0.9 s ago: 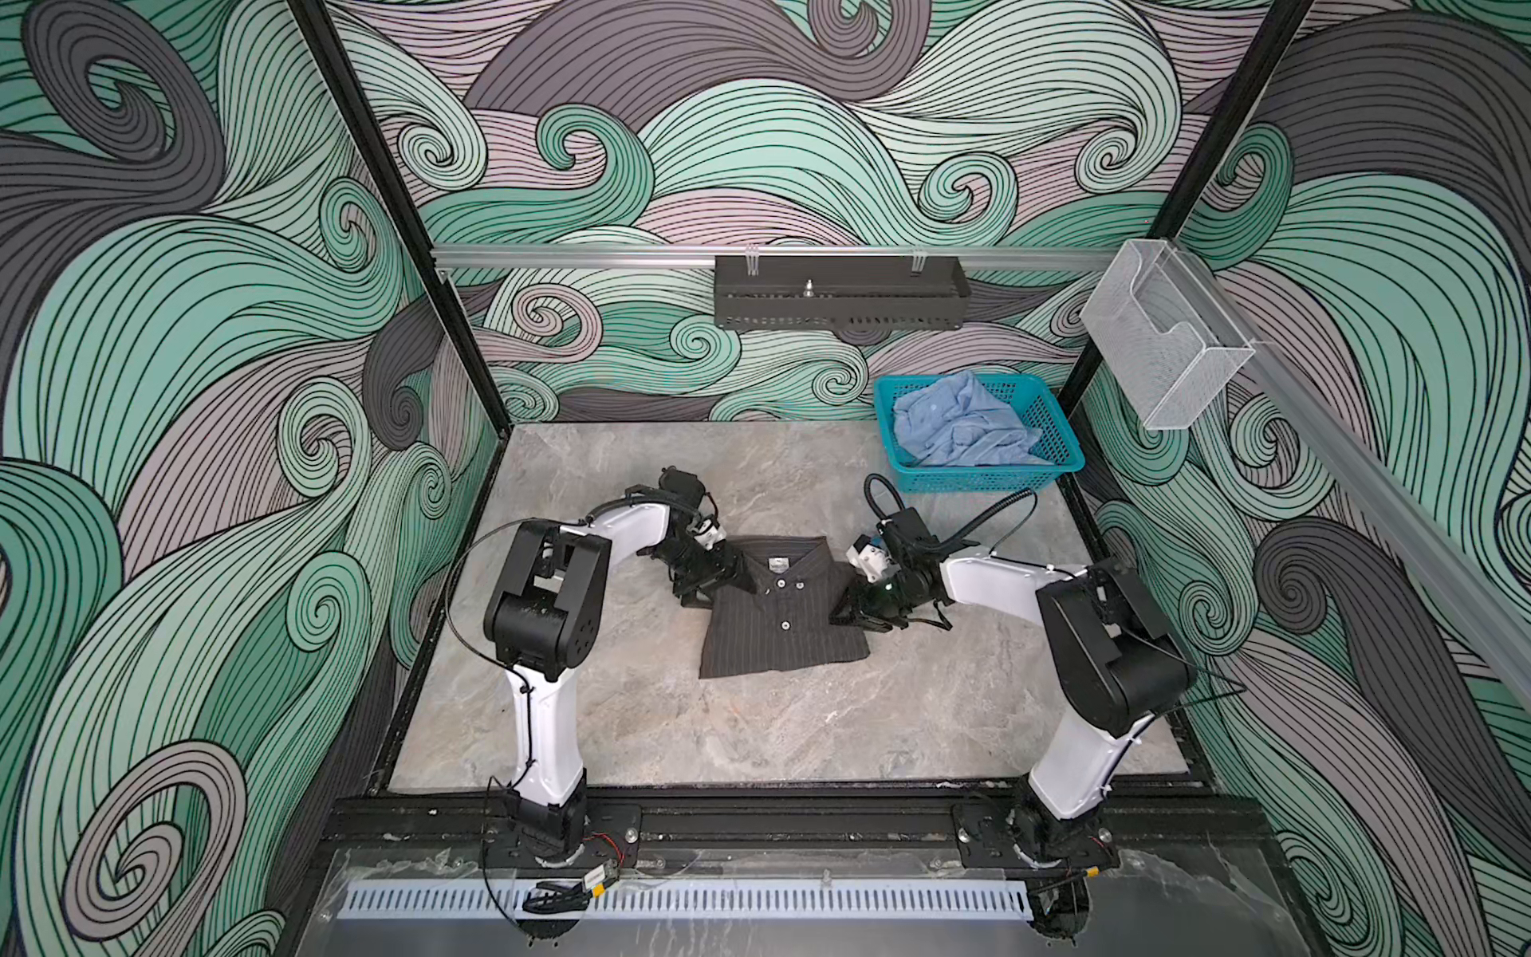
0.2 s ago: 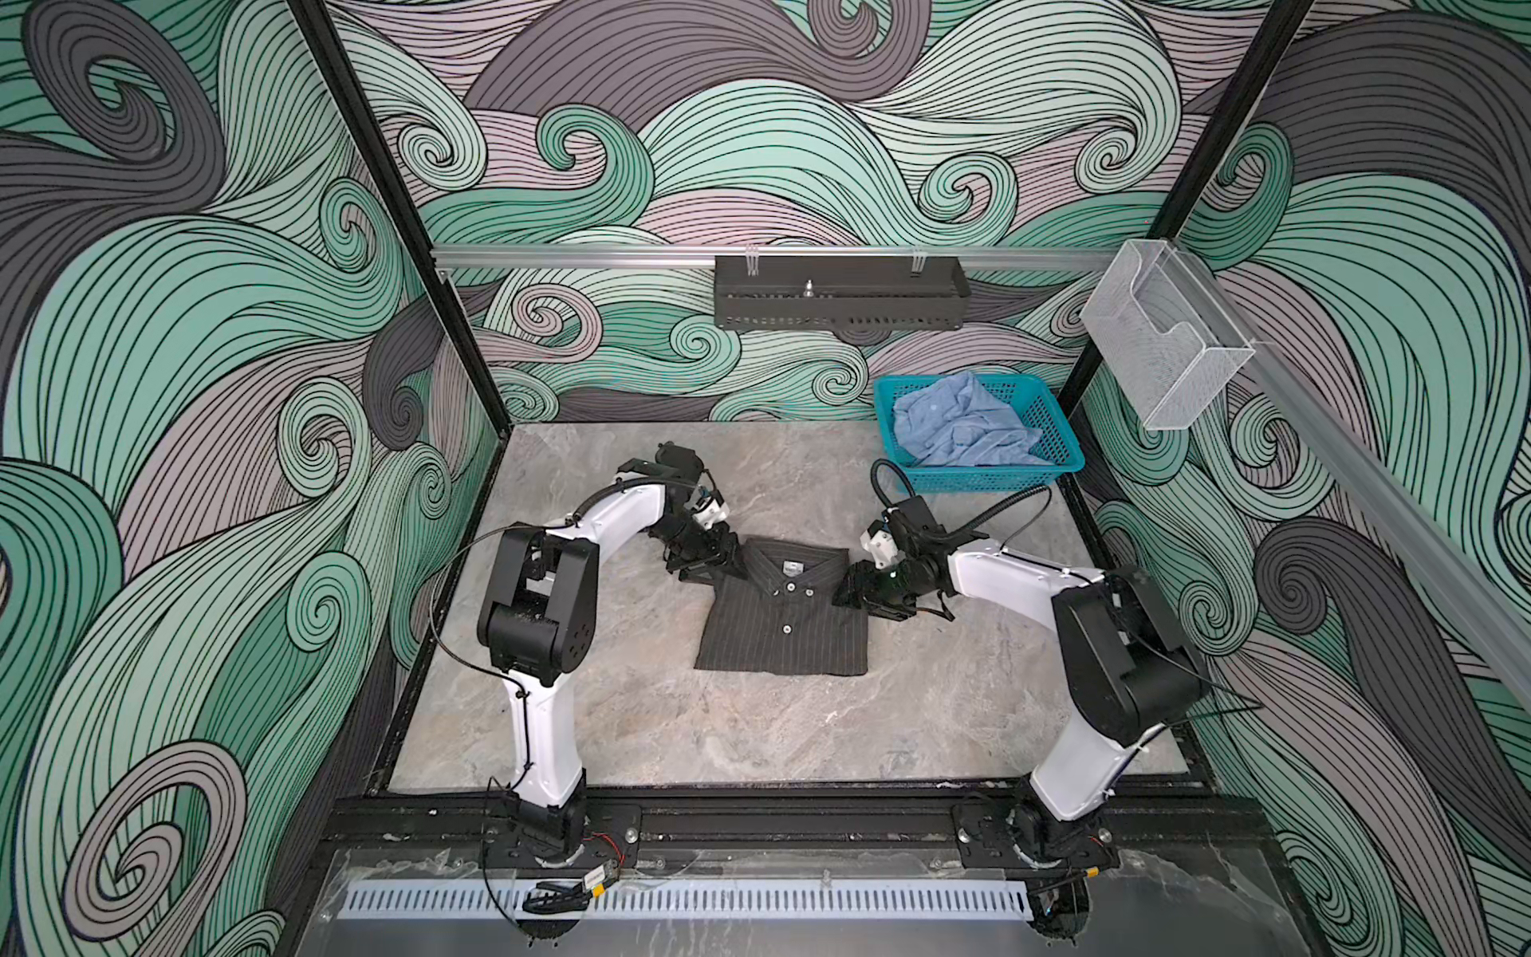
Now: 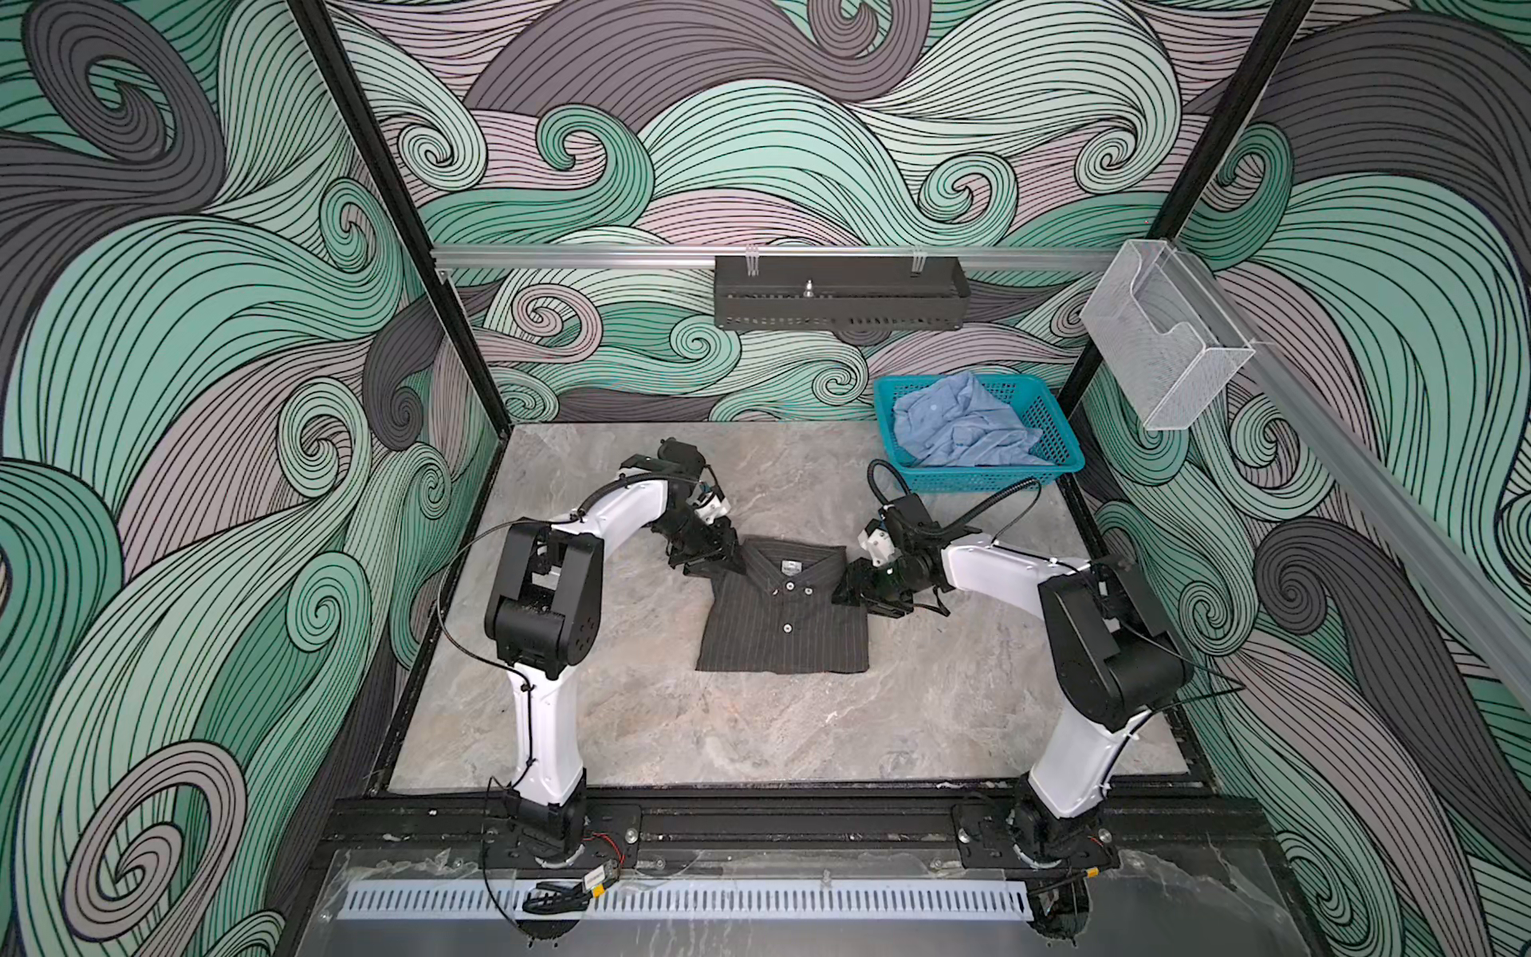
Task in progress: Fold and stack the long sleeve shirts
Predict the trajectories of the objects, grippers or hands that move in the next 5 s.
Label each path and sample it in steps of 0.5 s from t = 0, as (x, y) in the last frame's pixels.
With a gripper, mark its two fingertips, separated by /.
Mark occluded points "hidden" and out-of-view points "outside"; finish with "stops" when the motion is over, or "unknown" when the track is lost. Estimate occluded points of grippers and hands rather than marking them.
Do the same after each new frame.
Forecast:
robot's left gripper: (724, 576)/(745, 570) (729, 575)/(729, 575) (713, 571)/(713, 571) (686, 591)/(696, 588) (680, 568)/(712, 557) (680, 589)/(712, 572) (695, 590)/(716, 573) (697, 554)/(716, 541) (710, 579)/(730, 567) (733, 571)/(733, 571) (738, 549)/(739, 548)
robot's right gripper: (833, 599)/(859, 607) (844, 580)/(855, 584) (844, 554)/(846, 554) (826, 557)/(836, 558) (824, 551)/(847, 554) (815, 559)/(836, 564) (817, 556)/(821, 557) stops

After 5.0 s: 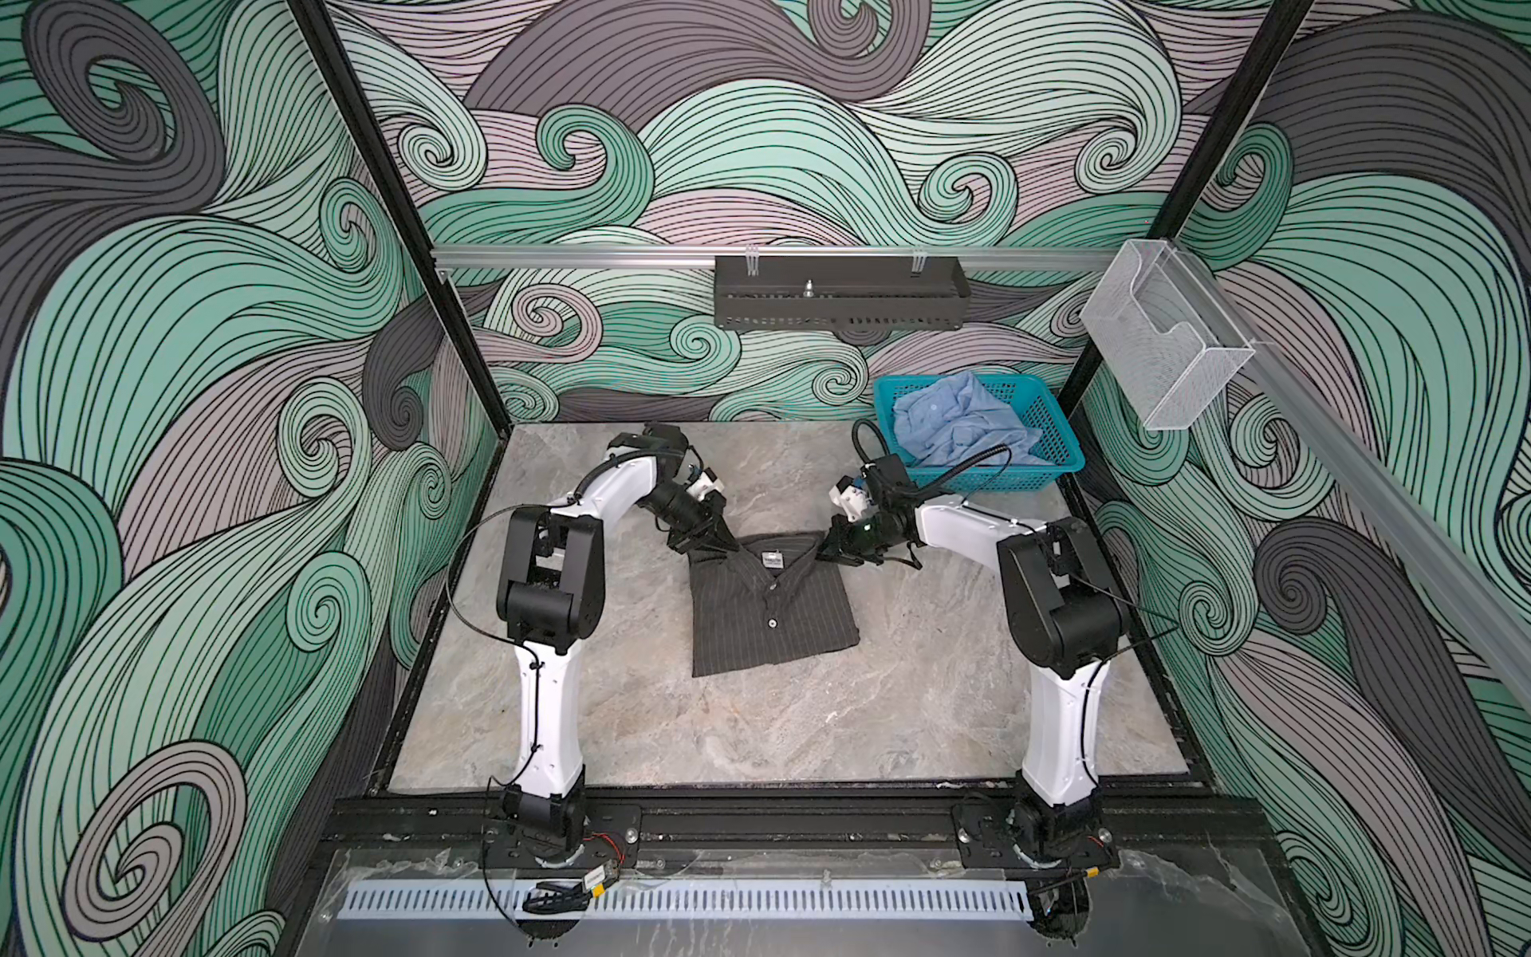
dark pinstriped folded shirt: (770, 603) (765, 600) (763, 598) (752, 582) (734, 556) (714, 541) (694, 528) (620, 490) (586, 475) stops
robot's left gripper: (738, 550)/(738, 550) (715, 542)/(715, 542) (680, 531)/(716, 523) (734, 644)/(775, 641) (690, 597)/(731, 595) (715, 563)/(762, 565) (668, 555)/(710, 556) (588, 508)/(629, 505) (558, 494)/(601, 490) (536, 516)/(592, 492) (521, 570)/(572, 542)
robot's right gripper: (816, 556)/(817, 556) (813, 550)/(819, 552) (820, 555)/(845, 561) (828, 588)/(850, 591) (834, 585)/(857, 586) (843, 576)/(866, 577) (845, 579)/(868, 580) (845, 577)/(867, 579) (857, 563)/(883, 562) (933, 546)/(994, 539) (950, 571)/(1010, 571)

